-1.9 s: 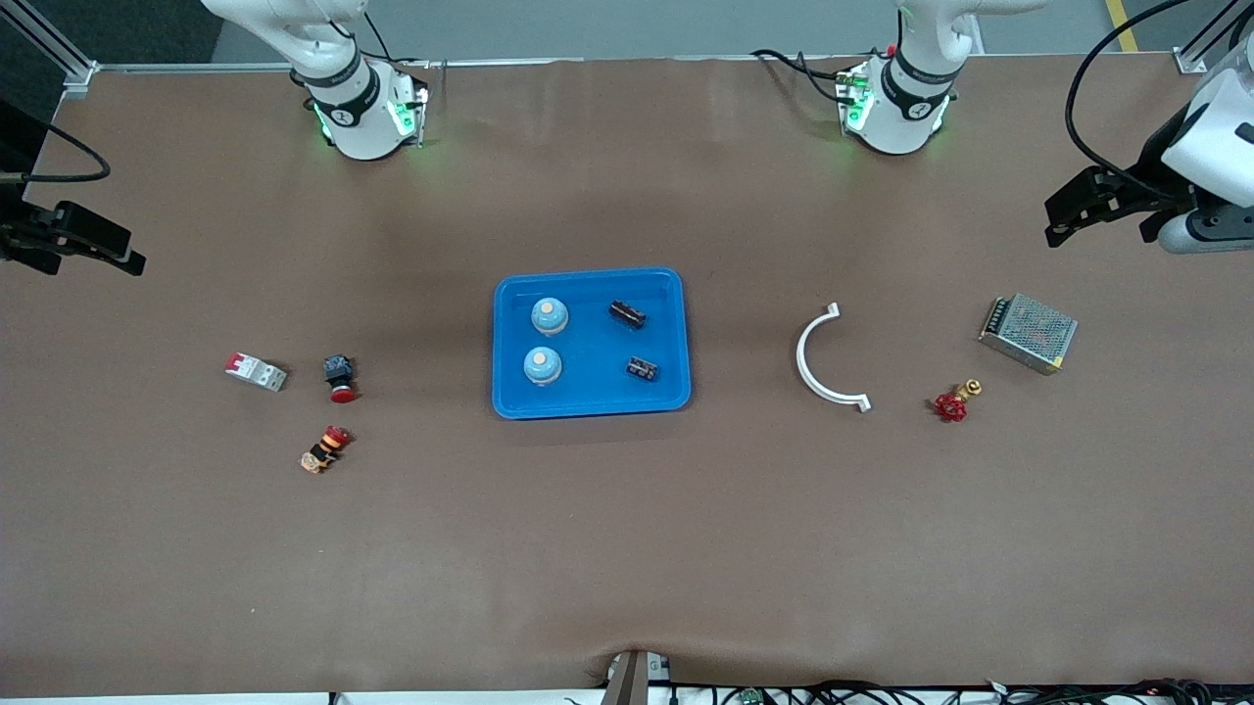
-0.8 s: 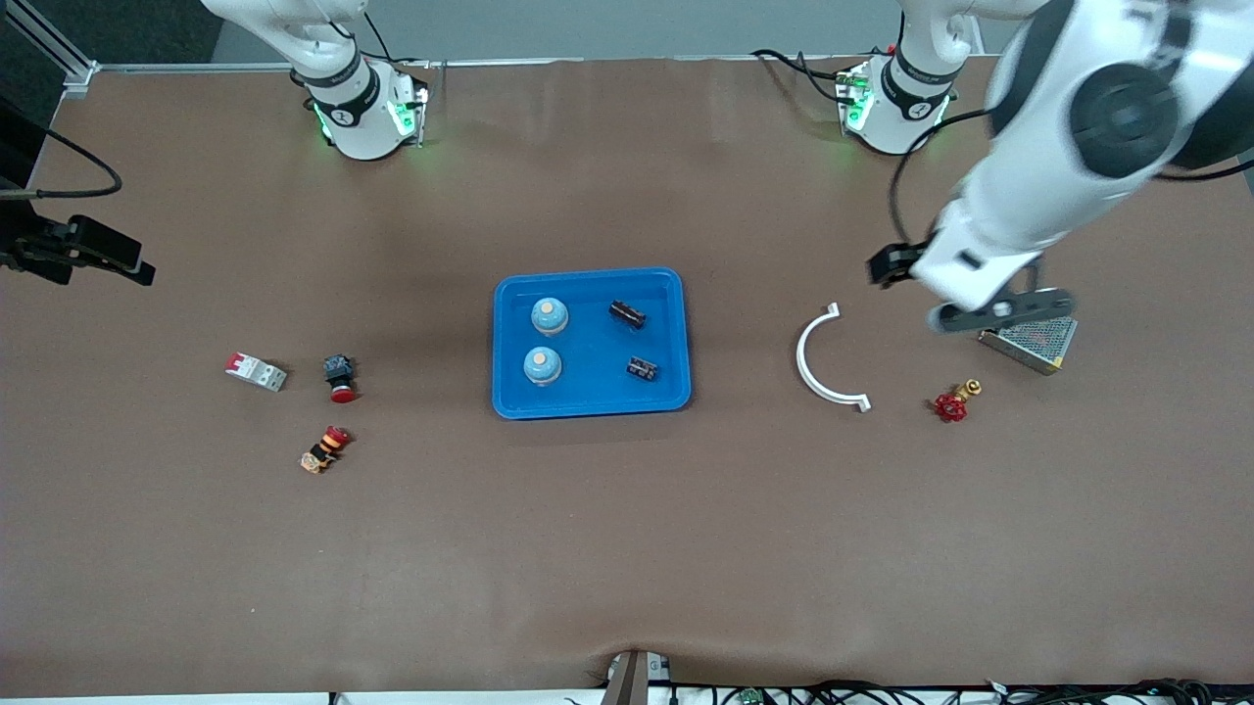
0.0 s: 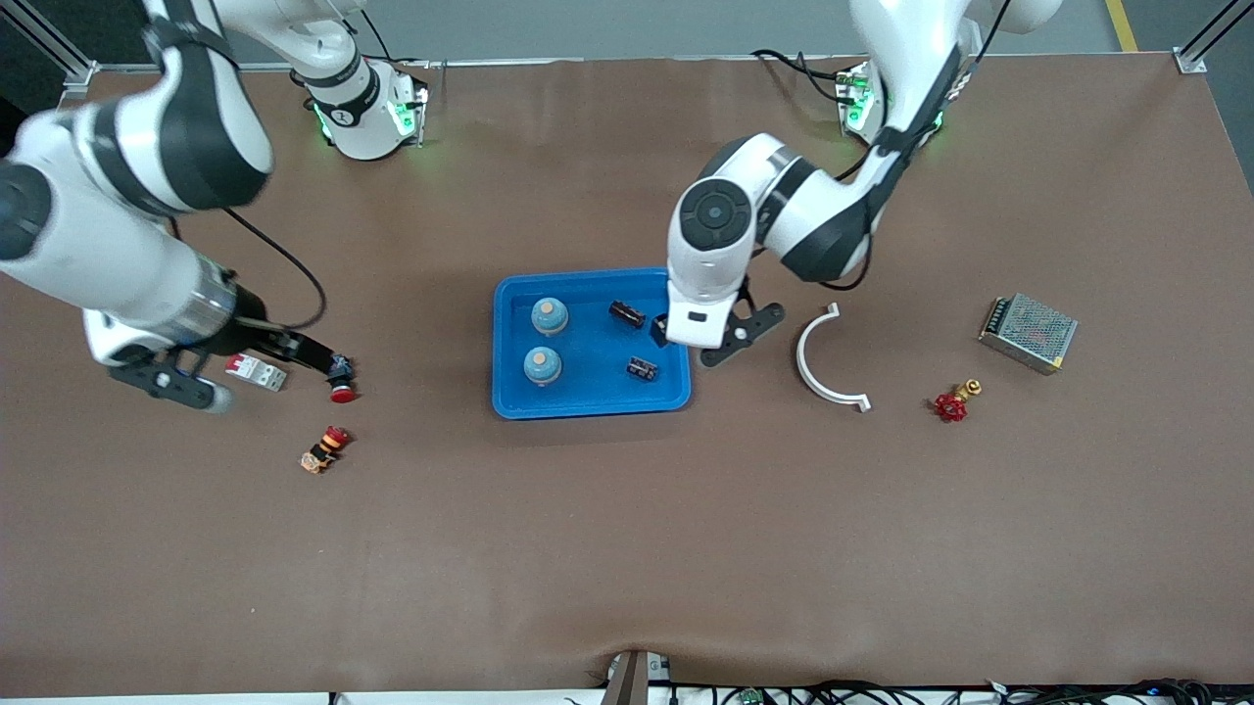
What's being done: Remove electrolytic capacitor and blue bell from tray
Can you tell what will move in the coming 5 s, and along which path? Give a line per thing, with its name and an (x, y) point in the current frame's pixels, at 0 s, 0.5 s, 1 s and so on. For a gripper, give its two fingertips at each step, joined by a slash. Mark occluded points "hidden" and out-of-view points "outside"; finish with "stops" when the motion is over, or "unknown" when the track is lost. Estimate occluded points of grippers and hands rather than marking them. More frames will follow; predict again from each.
robot's left gripper: (671, 340)/(718, 308) (616, 342)/(651, 307) (613, 331)/(639, 298) (621, 325)/(631, 313) (645, 344)/(655, 331) (744, 352)/(755, 337) (843, 353)/(854, 339) (883, 358)/(895, 345) stops
robot's right gripper: (272, 348)/(330, 368) (414, 350)/(465, 370) (457, 327)/(505, 346) (504, 296)/(550, 315) (519, 294)/(564, 311) (524, 297)/(568, 314) (525, 301)/(568, 318) (527, 303)/(569, 320) (535, 307)/(565, 318) (535, 306)/(564, 320) (520, 307)/(552, 322)

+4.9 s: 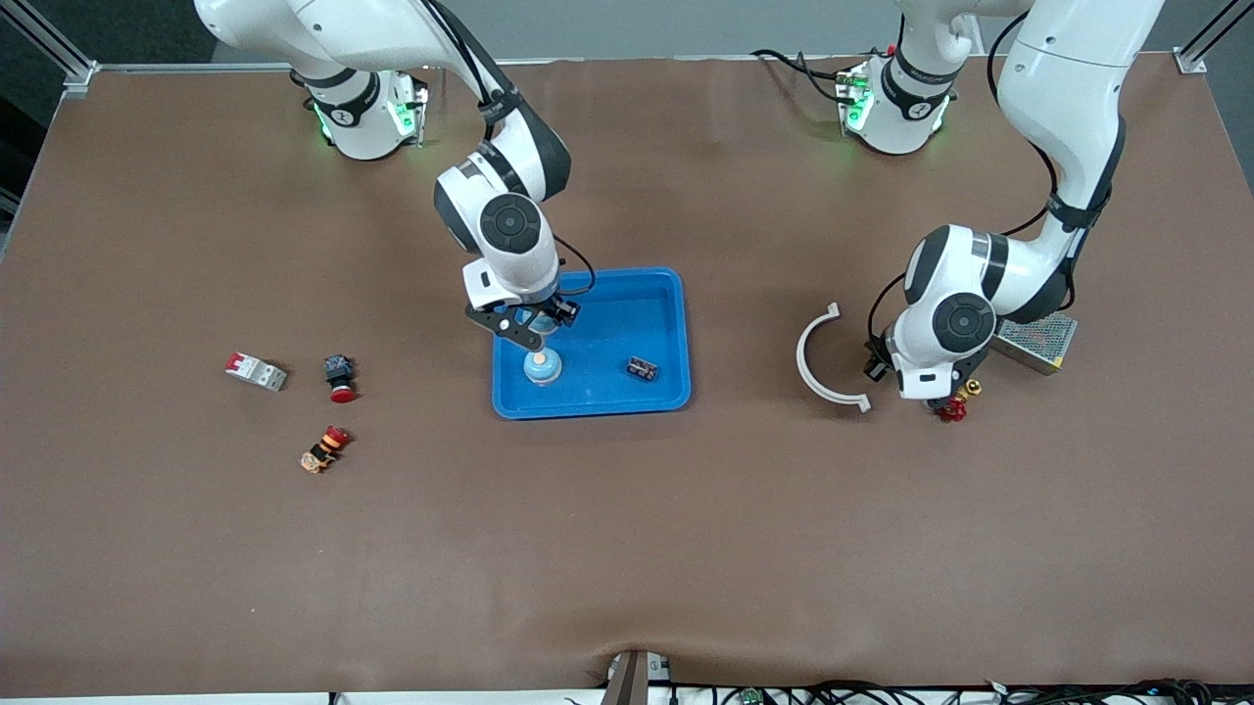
blue bell: (541, 321) (502, 343) (419, 372) (332, 382) (260, 393) (250, 407) (239, 422) (236, 432) (237, 438) stops
robot's left gripper: (878, 359)/(888, 347) (877, 344)/(887, 332) (877, 332)/(886, 318) (873, 346)/(900, 310) (857, 371)/(892, 330) (793, 373)/(830, 332) (694, 375)/(726, 333) (651, 372)/(679, 332) (633, 374)/(655, 336) (627, 376)/(644, 341) (629, 376)/(646, 343)
robot's right gripper: (529, 304)/(560, 319) (486, 328)/(519, 342) (405, 362)/(440, 371) (317, 375)/(354, 379) (237, 387)/(274, 385) (219, 409)/(255, 405) (212, 422)/(249, 418) (219, 431)/(254, 428) (217, 438)/(253, 435) (215, 441)/(251, 438) (198, 443)/(249, 438)

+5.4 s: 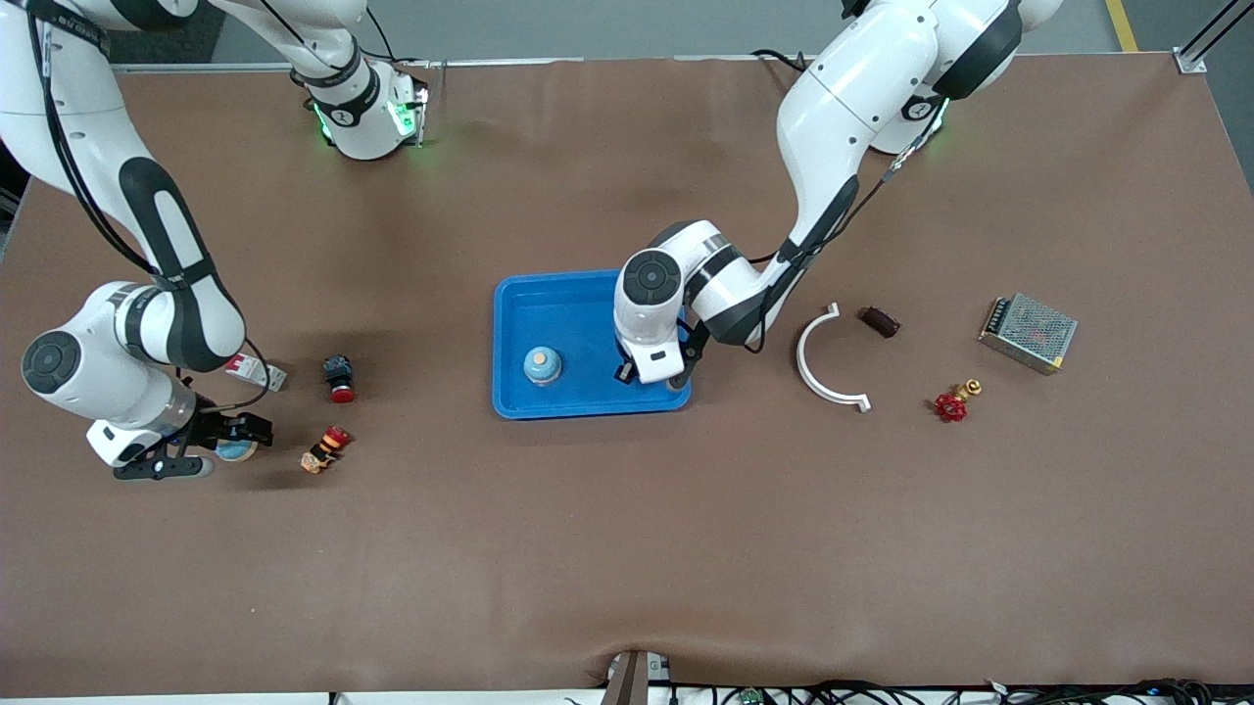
robot's left gripper: (632, 372)/(641, 354) (630, 375)/(638, 359) (642, 378)/(651, 362) (672, 377)/(682, 360) (713, 373)/(724, 357) (747, 364)/(758, 348) (756, 352)/(767, 336) (754, 342)/(765, 327) stops
robot's right gripper: (215, 446)/(266, 442) (280, 442)/(331, 444) (368, 417)/(418, 426) (459, 374)/(507, 387) (491, 355)/(540, 369) (509, 344)/(557, 357) (514, 353)/(560, 365) (517, 358)/(564, 370) (523, 359)/(566, 368) (531, 362)/(563, 369) (537, 366)/(570, 375)

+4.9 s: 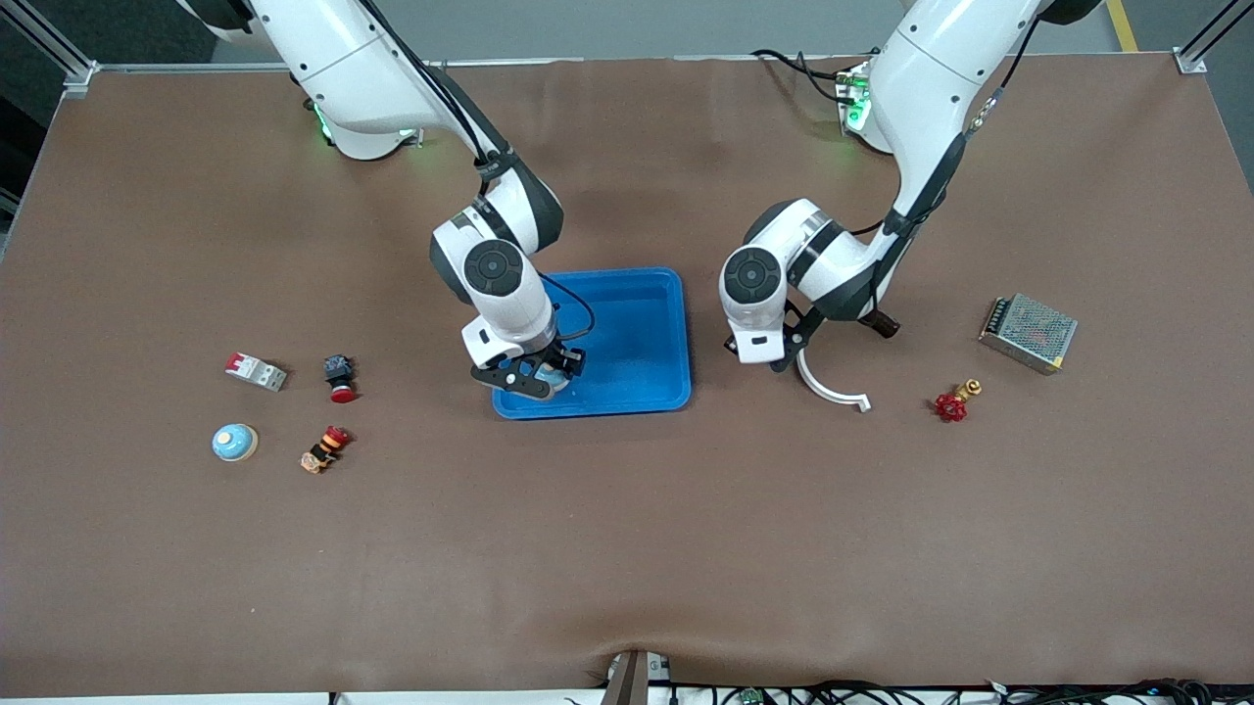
blue bell: (549, 372) (545, 372) (517, 359) (476, 340) (435, 322) (388, 317) (343, 315) (302, 311) (280, 307) stops
robot's left gripper: (750, 337)/(761, 322) (740, 363)/(768, 323) (739, 381)/(770, 339) (763, 390)/(799, 347) (786, 393)/(825, 350) (805, 398)/(847, 355) (810, 395)/(854, 353) (813, 396)/(859, 355) (826, 399)/(875, 358) (869, 397)/(924, 358) (911, 379)/(979, 347)
robot's right gripper: (537, 366)/(569, 374) (533, 363)/(567, 373) (506, 357)/(543, 364) (458, 338)/(497, 340) (415, 319)/(453, 317) (371, 319)/(408, 313) (324, 317)/(359, 308) (283, 315)/(317, 304) (262, 312)/(295, 301) stops

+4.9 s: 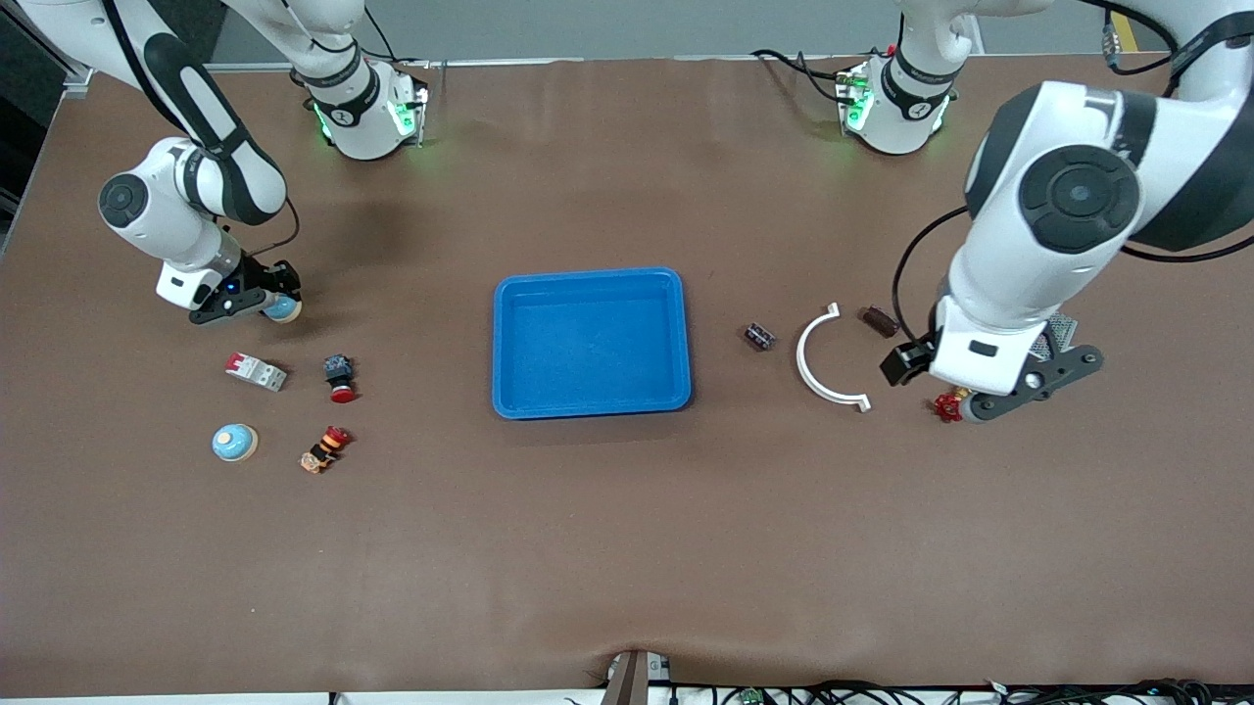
robot's left gripper: (903, 379)/(970, 346) (950, 356)/(1028, 333) (1013, 297)/(1101, 304) (1035, 244)/(1123, 246) (1037, 218)/(1125, 220) (1036, 222)/(1122, 224) (1039, 220)/(1124, 219) stops
robot's right gripper: (263, 309)/(294, 297) (257, 309)/(297, 295) (249, 315)/(295, 299) (243, 326)/(290, 311) (220, 351)/(269, 335) (211, 367)/(264, 359) (225, 351)/(280, 353) (203, 306)/(265, 315) (135, 253)/(204, 264) (90, 237)/(164, 246) (43, 234)/(121, 241)

